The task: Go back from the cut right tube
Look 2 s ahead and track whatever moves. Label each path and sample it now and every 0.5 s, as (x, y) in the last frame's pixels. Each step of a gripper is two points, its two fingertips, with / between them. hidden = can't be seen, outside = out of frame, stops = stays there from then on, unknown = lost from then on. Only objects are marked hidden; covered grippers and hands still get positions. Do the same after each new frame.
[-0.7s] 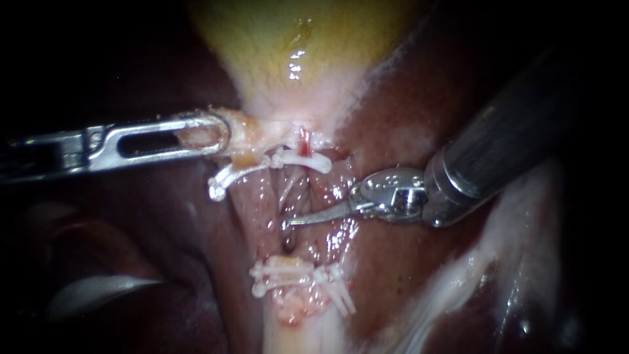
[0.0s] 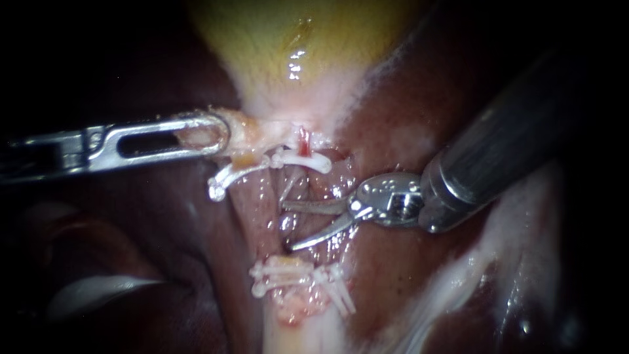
right gripper: (283, 205)/(292, 248) (298, 206)/(309, 253) (328, 197)/(339, 247) (365, 183)/(373, 236) (381, 177)/(388, 231)

